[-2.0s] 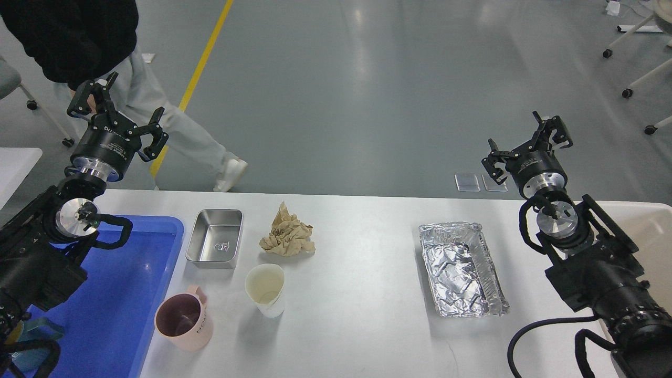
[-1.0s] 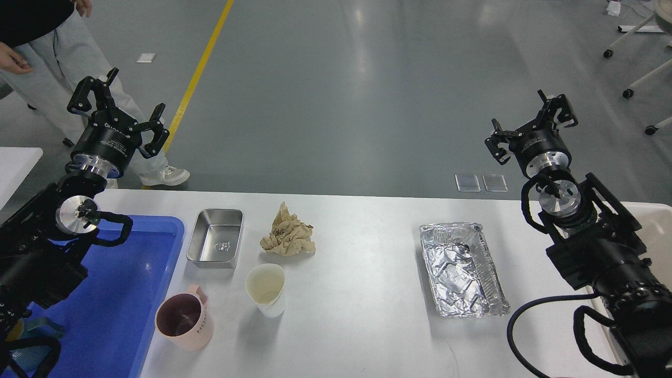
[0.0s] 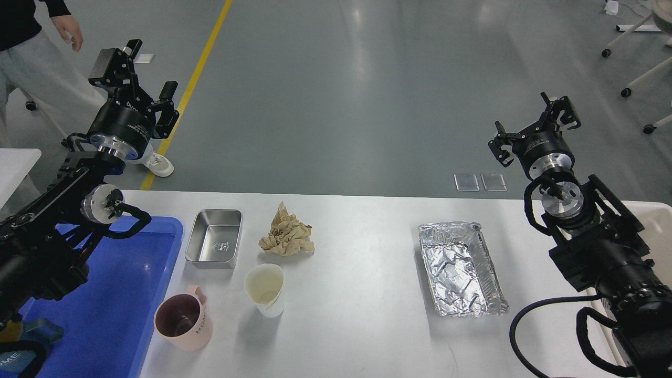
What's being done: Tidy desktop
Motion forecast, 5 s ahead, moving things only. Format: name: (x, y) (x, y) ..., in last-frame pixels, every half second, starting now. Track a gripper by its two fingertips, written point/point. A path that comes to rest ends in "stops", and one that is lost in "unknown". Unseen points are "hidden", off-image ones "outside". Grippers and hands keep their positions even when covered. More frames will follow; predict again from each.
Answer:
robot's left gripper: (139, 42)/(172, 80) (180, 87)/(170, 118) (96, 138)/(63, 158) (28, 139)/outside (53, 145)/(9, 153) (139, 240)/(105, 240) (154, 285)/(126, 281) (177, 311)/(151, 305) (167, 311)/(144, 306) (173, 318)/(163, 316) (169, 322)/(169, 322)
robot's right gripper: (540, 92)/(499, 118) (540, 98)/(499, 124) (536, 103)/(496, 128) (536, 103)/(496, 129) (534, 110)/(495, 135) (533, 116)/(494, 141) (533, 121)/(495, 146) (534, 124)/(496, 149) stops

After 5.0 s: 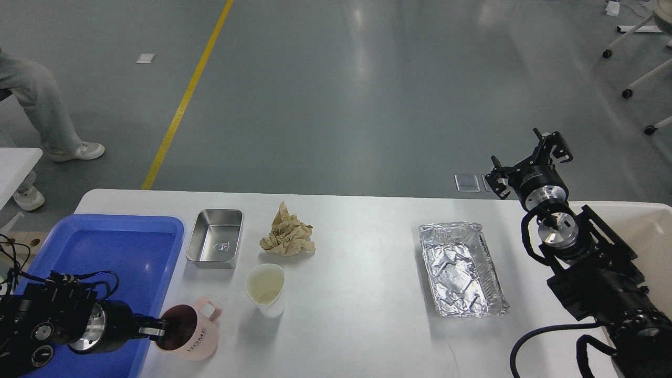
pink HOME mug: (190, 331) (168, 268) (139, 189) (94, 186) (86, 222) (88, 285) (92, 330) (96, 346) (93, 348) stops
robot's left gripper: (169, 322)/(169, 322) (152, 280)/(150, 279) (114, 182)/(112, 182) (69, 182)/(66, 182) (62, 221)/(60, 221) (67, 283)/(64, 284) (65, 326)/(62, 326) (74, 351)/(71, 351) (65, 347)/(60, 348) (75, 344)/(57, 348) (88, 286)/(54, 295)

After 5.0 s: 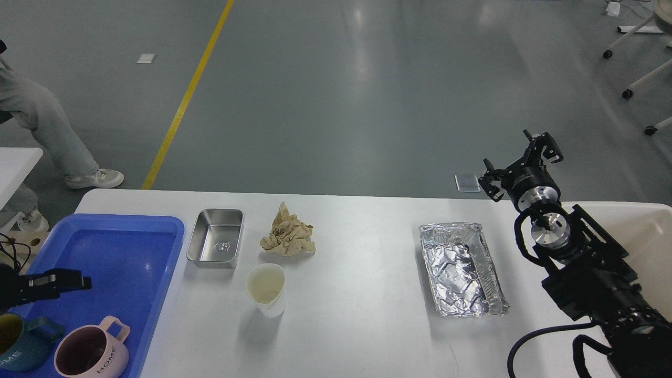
robot's left gripper: (91, 279)/(57, 289) (111, 157)/(83, 173) (74, 84)/(53, 111) (71, 140)/(47, 159) (69, 168)/(38, 179) (88, 159)/(60, 170) (159, 187)/(131, 194) (176, 214)/(149, 223) (199, 229)/(172, 239) (202, 236)/(185, 241) (200, 241)/(198, 241)
robot's right gripper: (523, 130)/(487, 156) (523, 129)/(487, 156) (523, 129)/(487, 156) (521, 129)/(486, 156) (522, 134)/(486, 160) (521, 134)/(486, 160) (517, 142)/(483, 169) (516, 144)/(483, 171) (516, 149)/(483, 176) (524, 150)/(491, 177) (530, 148)/(497, 176)

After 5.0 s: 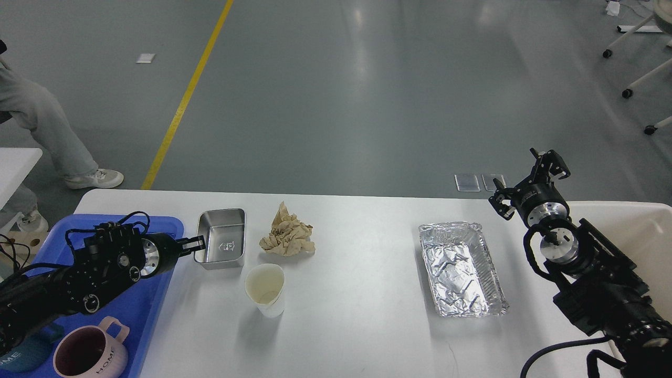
small steel container: (220, 238) (226, 243) (201, 222) (175, 182) (142, 131) (126, 197) (111, 255) stops
robot's left gripper: (200, 241)/(198, 241) (202, 244)/(202, 244) (174, 219)/(174, 219) (142, 173)/(141, 173) (105, 127)/(105, 127) (98, 200)/(97, 201) (83, 269)/(82, 269) (84, 277)/(82, 279) (93, 262)/(79, 277) (96, 205)/(76, 232) (78, 35)/(83, 77)

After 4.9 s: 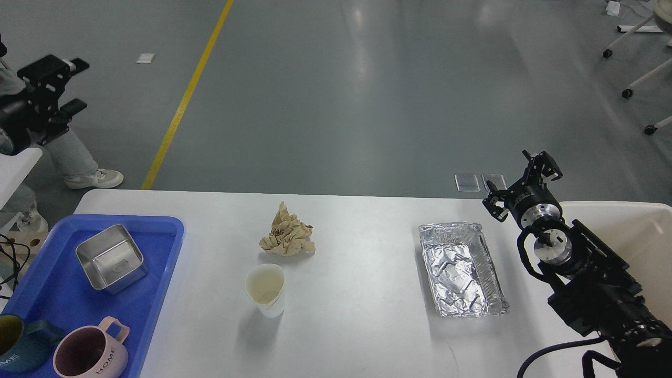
robot's left gripper: (84, 65)/(81, 103) outside/(107, 21) (95, 82)/(146, 102) (121, 82)/(171, 100) (119, 74)/(170, 93) (120, 74)/(172, 93) (126, 75)/(176, 94) (129, 81)/(179, 101) (132, 87)/(181, 107) (122, 83)/(172, 104) (114, 80)/(164, 101)
robot's right gripper: (522, 151)/(490, 178) (523, 141)/(490, 169) (533, 138)/(500, 166) (515, 129)/(490, 164) (540, 161)/(543, 200) (662, 167)/outside outside (652, 200)/outside (541, 283)/(563, 323) (483, 306)/(498, 347) (463, 284)/(474, 322)

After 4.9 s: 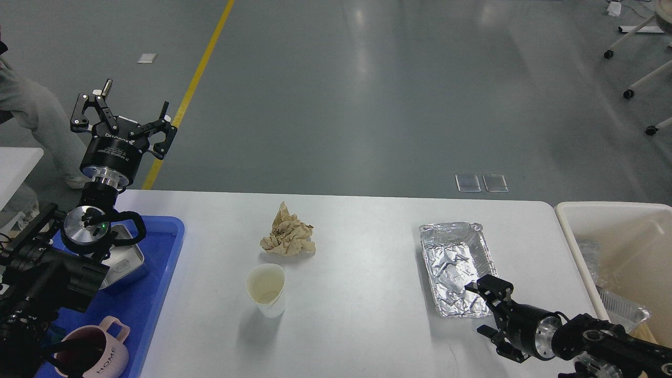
aluminium foil tray: (462, 270) (449, 267) (436, 265) (452, 243) (484, 184) (482, 186) (441, 237) (416, 263) (405, 257) (408, 251) (414, 247)
robot's left gripper: (117, 81)/(167, 102) (110, 78)/(161, 99) (106, 79)/(157, 100) (108, 79)/(159, 100) (100, 79)/(151, 101) (109, 88)/(157, 114) (112, 93)/(156, 122) (134, 104)/(169, 138) (85, 85)/(127, 118) (73, 71)/(119, 103) (57, 84)/(99, 115)
robot's right gripper: (466, 284)/(477, 323) (460, 297)/(460, 298) (454, 304)/(454, 304) (470, 288)/(470, 288) (509, 213)/(509, 213) (513, 213)/(513, 213) (460, 275)/(460, 275) (459, 280)/(459, 280) (446, 264)/(446, 264) (452, 259)/(452, 259) (460, 256)/(460, 256)

